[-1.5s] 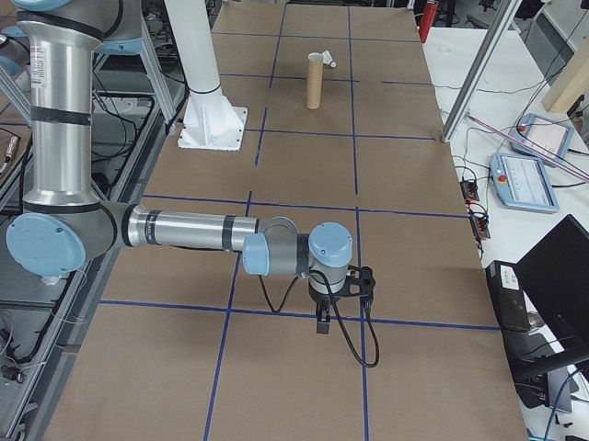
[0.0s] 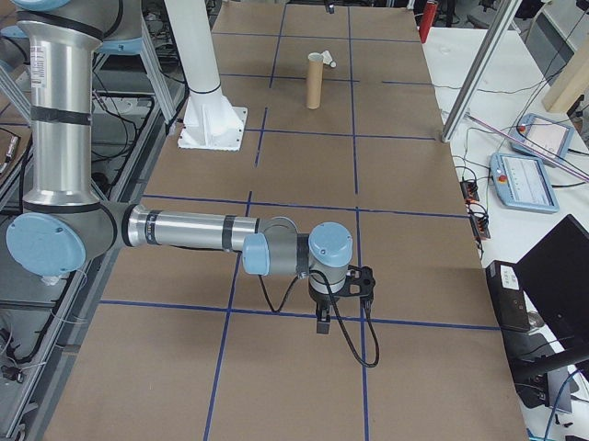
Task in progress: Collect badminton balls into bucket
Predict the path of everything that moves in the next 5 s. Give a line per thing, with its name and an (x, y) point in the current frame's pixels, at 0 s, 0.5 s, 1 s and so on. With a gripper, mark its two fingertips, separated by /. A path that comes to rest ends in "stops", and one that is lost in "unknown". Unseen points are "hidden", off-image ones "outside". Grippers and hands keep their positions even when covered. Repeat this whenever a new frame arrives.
white shuttlecock: (329, 59) (329, 59) (329, 59) (329, 59) (329, 59) (328, 59) (325, 59) (322, 56) (319, 51) (322, 43) (329, 32)
right gripper: (328, 11)/(332, 13) (327, 25)/(333, 25) (326, 38)/(334, 38) (325, 49)/(334, 48) (325, 53)/(334, 52) (325, 55)/(333, 54) (324, 54)/(329, 54) (322, 52)/(325, 51) (319, 48)/(322, 46) (322, 40)/(324, 38) (328, 29)/(330, 27)

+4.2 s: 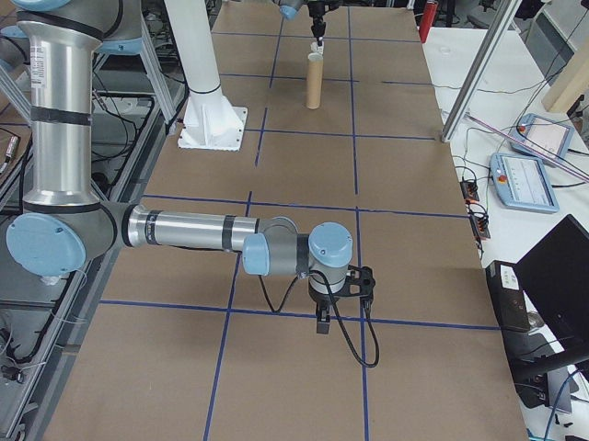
white shuttlecock: (318, 49) (325, 39) (332, 27) (339, 15) (339, 9) (338, 4) (331, 11) (324, 20) (320, 28) (319, 35) (318, 43)
right gripper: (318, 46)/(321, 44) (325, 35)/(327, 33) (331, 23)/(333, 21) (337, 11)/(339, 9) outside outside outside (321, 23)/(321, 19) (320, 28)/(320, 24) (318, 35)/(319, 32) (317, 42)/(318, 39)

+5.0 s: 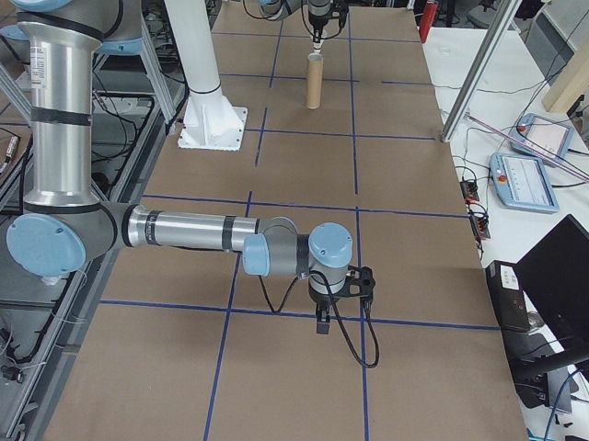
white shuttlecock: (318, 43) (317, 48) (316, 53) (316, 58) stops
right gripper: (317, 42)/(318, 40) (316, 46)/(317, 43) (316, 49)/(317, 46) (316, 52)/(317, 49) (336, 38)/(335, 33) (356, 24)/(353, 18) outside outside outside outside outside

